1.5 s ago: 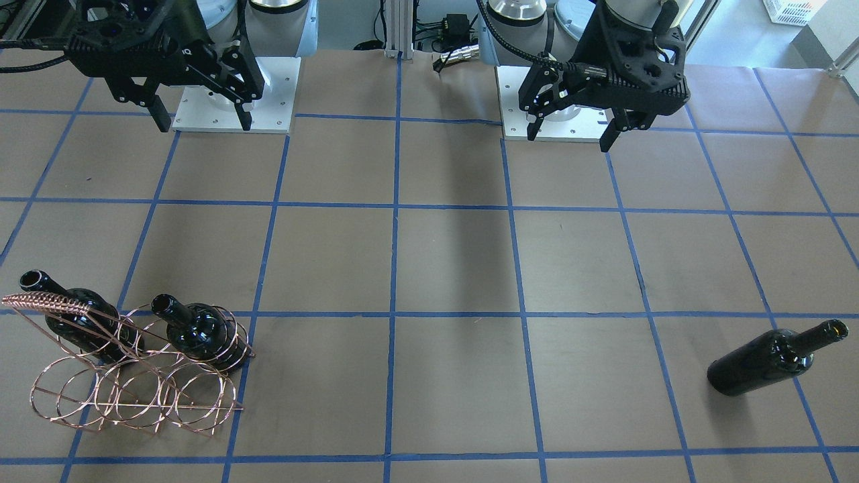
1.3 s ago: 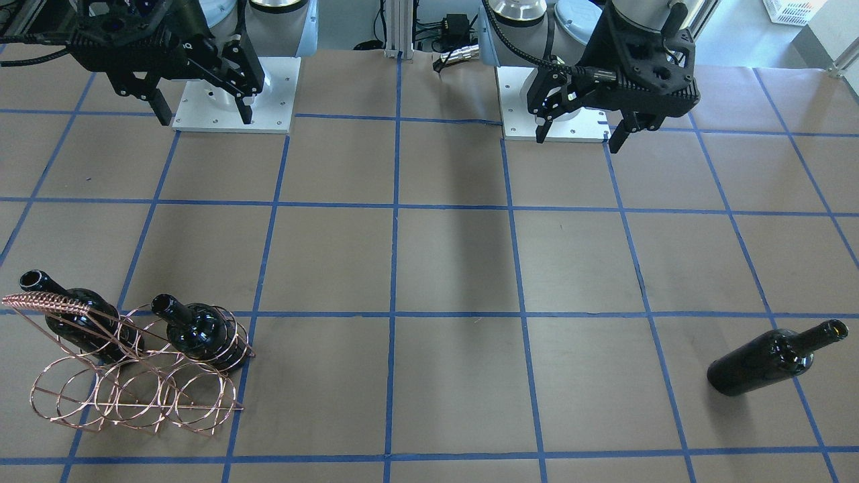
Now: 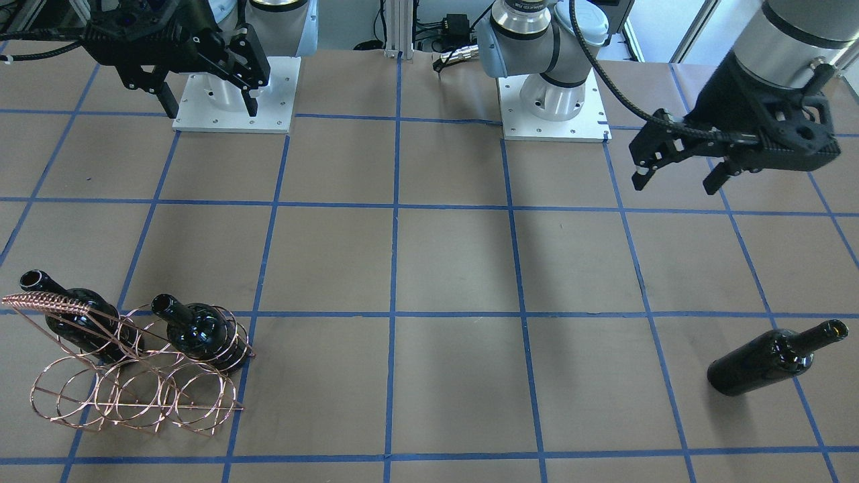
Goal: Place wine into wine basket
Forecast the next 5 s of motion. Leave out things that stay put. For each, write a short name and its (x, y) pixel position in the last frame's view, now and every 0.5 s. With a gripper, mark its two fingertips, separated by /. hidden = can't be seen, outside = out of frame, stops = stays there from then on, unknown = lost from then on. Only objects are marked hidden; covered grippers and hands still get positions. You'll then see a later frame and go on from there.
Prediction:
robot's left gripper: (703, 190)/(638, 186) (818, 257)/(746, 250) outside/(792, 301) outside/(803, 314) (858, 342)/(794, 332) (846, 348)/(790, 340) (835, 347)/(791, 342) (837, 345)/(793, 340) (831, 346)/(792, 342) (821, 343)/(797, 341) (814, 333)/(793, 331)

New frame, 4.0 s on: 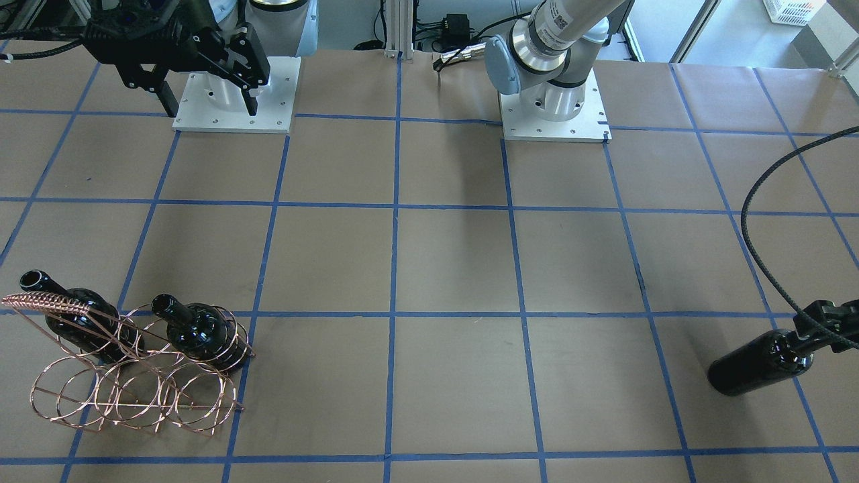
dark wine bottle: (770, 360) (767, 355) (760, 349) (675, 322) (591, 296) (520, 274) (459, 255) (459, 246) (459, 237) stops
robot's left gripper: (831, 346)/(793, 342) (819, 343)/(798, 341) (812, 332)/(791, 330) (748, 306)/(725, 304) (621, 262)/(599, 262) (503, 234)/(482, 235) (480, 224)/(460, 223) (480, 218)/(461, 218) (481, 209)/(462, 208) (480, 211)/(461, 211) (490, 200)/(449, 200)

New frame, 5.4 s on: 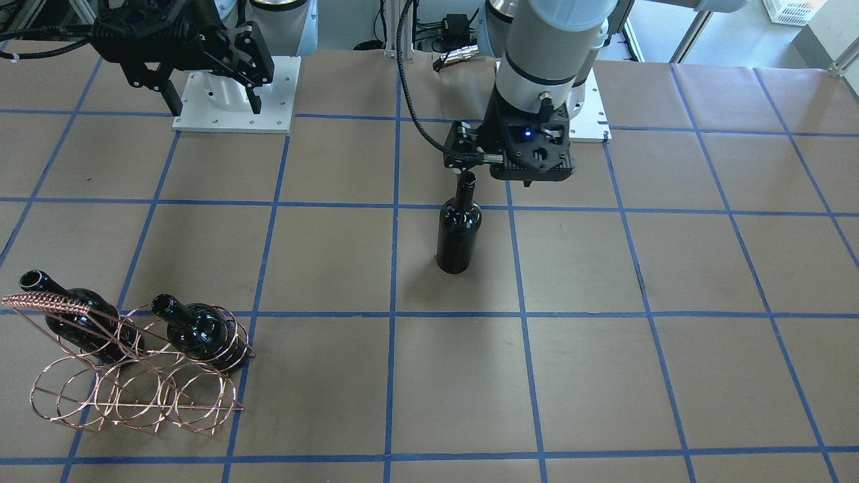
dark wine bottle: (459, 231) (459, 231) (459, 231) (459, 231) (459, 231) (459, 231) (459, 231) (458, 231) (458, 231) (432, 228) (361, 219)
robot's left gripper: (521, 183)/(462, 181) (627, 204)/(563, 200) (697, 200)/(629, 202) (717, 202)/(648, 203) (715, 202)/(647, 201) (714, 201)/(646, 200) (714, 202)/(646, 201) stops
robot's right gripper: (255, 110)/(181, 111) (255, 112)/(182, 113) (287, 133)/(215, 134) (424, 165)/(358, 165) (491, 185)/(433, 184) (491, 199)/(437, 198) (483, 200)/(440, 200) (474, 201)/(445, 201) (471, 201)/(449, 201) (470, 201)/(451, 202) (445, 188)/(425, 188)

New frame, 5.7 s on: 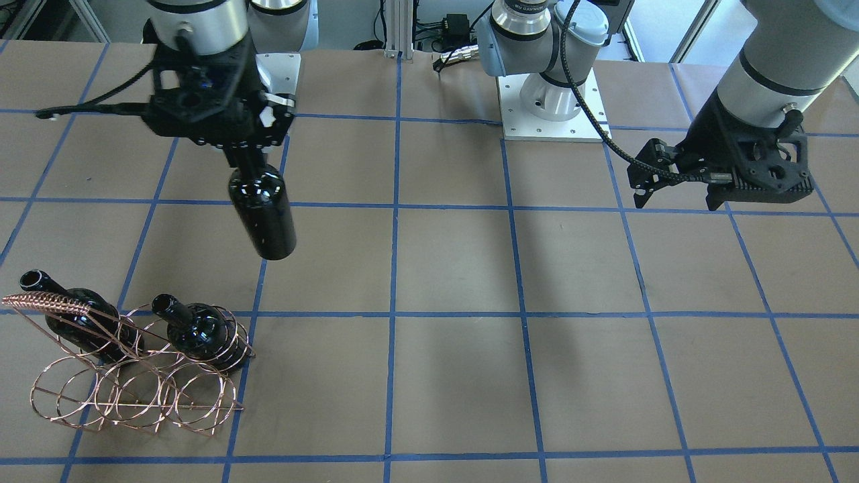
dark wine bottle: (262, 207) (148, 214) (110, 262) (109, 286) (117, 302) (131, 311) (144, 318) stops
robot's left gripper: (705, 205)/(639, 203) (698, 205)/(631, 202) (649, 188)/(581, 185) (633, 180)/(565, 178) stops
robot's right gripper: (259, 161)/(233, 160) (128, 161)/(99, 159) (77, 207)/(47, 205) (70, 255)/(40, 254) (78, 267)/(49, 266) (93, 275)/(66, 274) (113, 294)/(88, 293) (118, 289)/(88, 288) (130, 184)/(52, 179) (209, 118)/(131, 110) (225, 129)/(147, 120)

